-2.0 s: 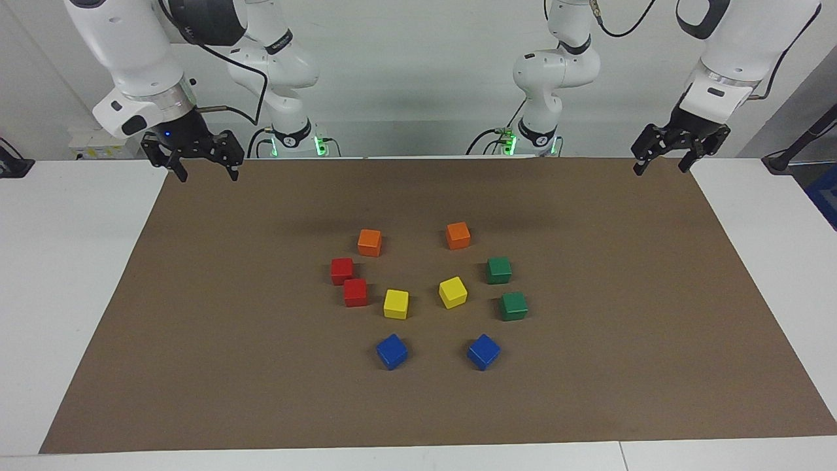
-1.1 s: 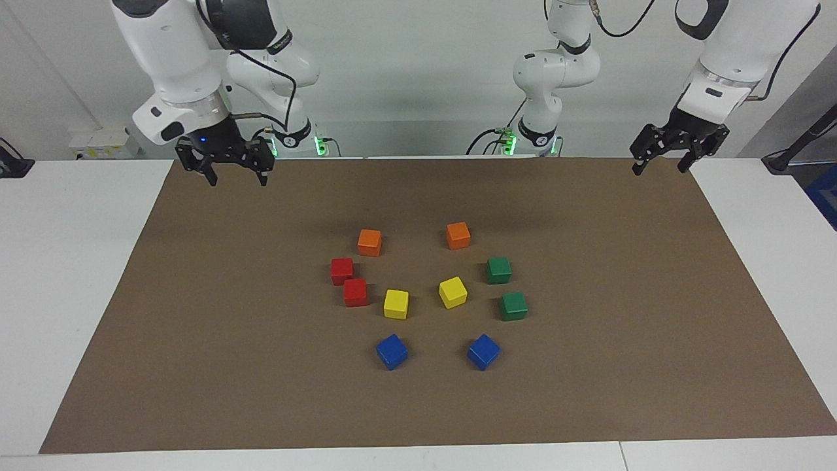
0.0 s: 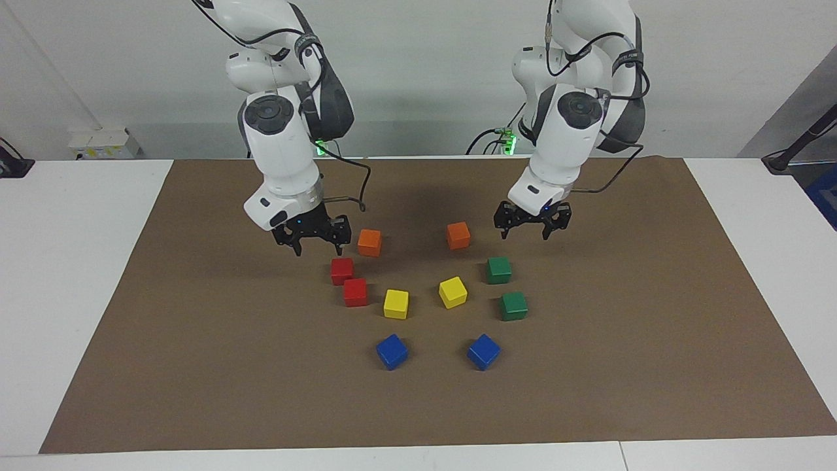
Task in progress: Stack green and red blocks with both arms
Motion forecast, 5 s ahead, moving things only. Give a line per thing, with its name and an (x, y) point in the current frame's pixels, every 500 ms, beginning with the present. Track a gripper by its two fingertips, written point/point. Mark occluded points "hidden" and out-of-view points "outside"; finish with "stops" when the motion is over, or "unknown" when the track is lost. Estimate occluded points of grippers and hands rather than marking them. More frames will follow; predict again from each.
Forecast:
red block: (343, 271) (343, 271) (343, 271) (343, 271) (342, 272) (341, 272) (332, 270) (288, 270) (226, 275) (232, 282) (234, 284)
green block: (498, 270) (498, 270) (498, 270) (498, 270) (496, 270) (497, 269) (593, 254) (649, 244) (649, 249) stops
robot's left gripper: (506, 237)/(544, 237) (495, 257)/(532, 258) (488, 273)/(523, 273) (486, 275)/(520, 275) (484, 278)/(510, 277) (489, 277)/(509, 277) (573, 260)/(594, 258) (640, 251)/(661, 250) (638, 255)/(658, 254) stops
robot's right gripper: (299, 253)/(336, 253) (317, 263)/(353, 263) (323, 265)/(358, 265) (322, 264)/(358, 264) (322, 264)/(358, 265) (326, 269)/(361, 269) (329, 272)/(349, 271) (274, 271)/(298, 269) (219, 274)/(242, 272) (222, 282)/(244, 281) (225, 282)/(247, 281)

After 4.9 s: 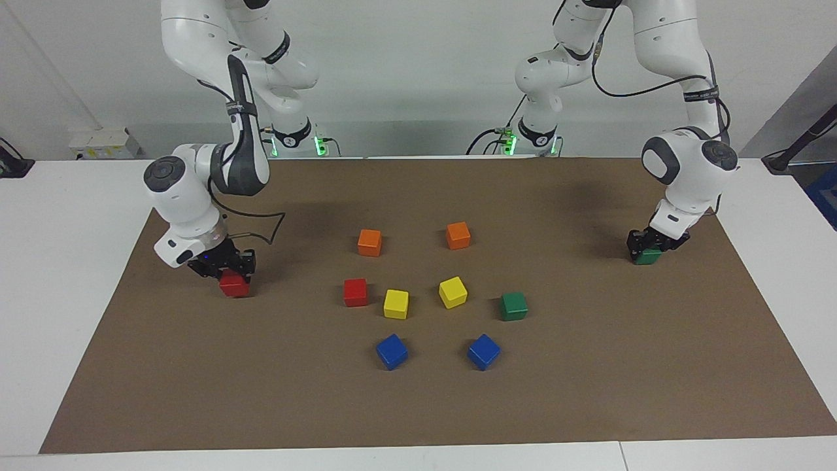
green block: (513, 306) (513, 306) (513, 306) (513, 306) (513, 306) (513, 306) (513, 306) (513, 306) (509, 305) (603, 272) (654, 250)
robot's left gripper: (635, 258)/(654, 257) (632, 258)/(655, 257) (642, 254)/(678, 255) (603, 266)/(644, 267) (527, 280)/(566, 283) (500, 298)/(537, 301) (497, 305)/(533, 308) (496, 306)/(527, 307) (506, 306)/(527, 306) (590, 273)/(612, 270) (661, 240)/(682, 241)
robot's right gripper: (225, 283)/(247, 281) (225, 282)/(246, 280) (227, 280)/(248, 279) (226, 282)/(247, 281) (214, 277)/(251, 274) (239, 250)/(282, 252) (322, 259)/(364, 264) (331, 291)/(370, 294) (336, 295)/(373, 297) (333, 291)/(370, 293) (343, 289)/(364, 290)

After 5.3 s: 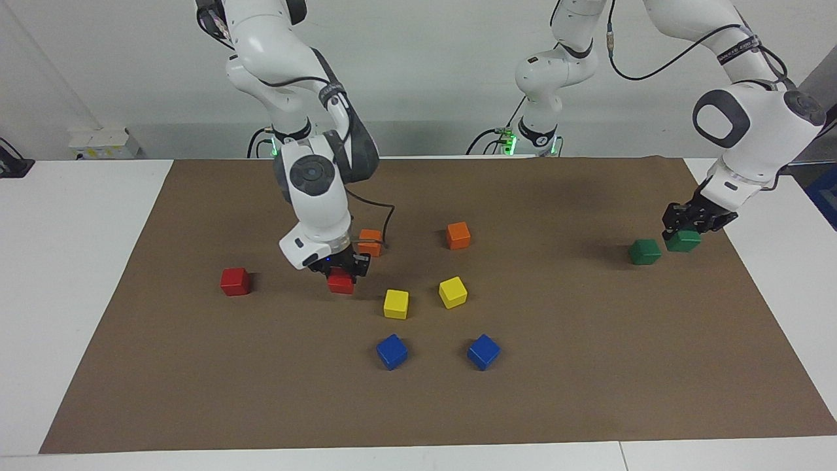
red block: (341, 280) (240, 262) (226, 268) (227, 267) (214, 266) (216, 269) (220, 270) stops
green block: (681, 238) (665, 243) (658, 242) stops
robot's left gripper: (666, 239)/(686, 240) (651, 244)/(671, 245) (644, 244)/(663, 244) (643, 244)/(662, 244) (643, 244)/(662, 244) (639, 242)/(672, 241) (662, 238)/(699, 238) (677, 221)/(718, 222) (669, 195)/(710, 193) (657, 178)/(697, 175) (644, 174)/(685, 171)
robot's right gripper: (313, 273)/(337, 275) (223, 259)/(247, 259) (222, 270)/(245, 269) (220, 266)/(243, 265) (204, 266)/(227, 265) (208, 269)/(231, 268) (217, 269)/(240, 268) stops

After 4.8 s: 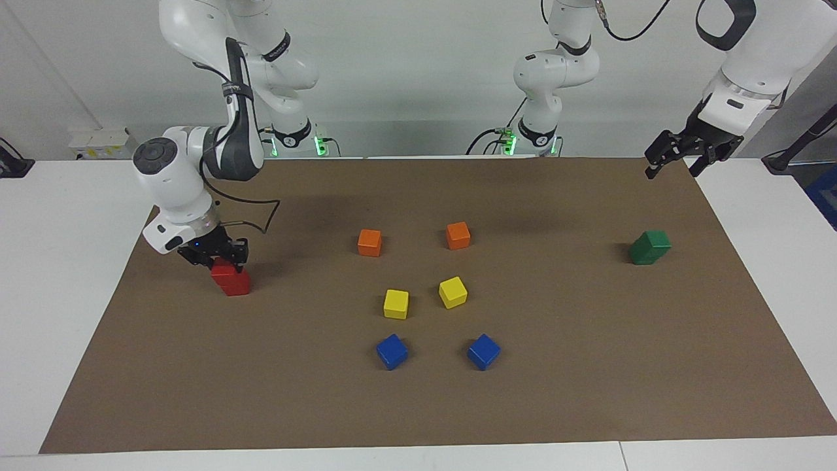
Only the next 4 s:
robot's right gripper: (216, 271)/(238, 271) (217, 271)/(239, 271) (217, 272)/(239, 271) (209, 272)/(245, 270) (208, 269)/(246, 268) (199, 242)/(240, 241) (204, 195)/(247, 193) (190, 176)/(236, 174) (194, 186)/(241, 183)

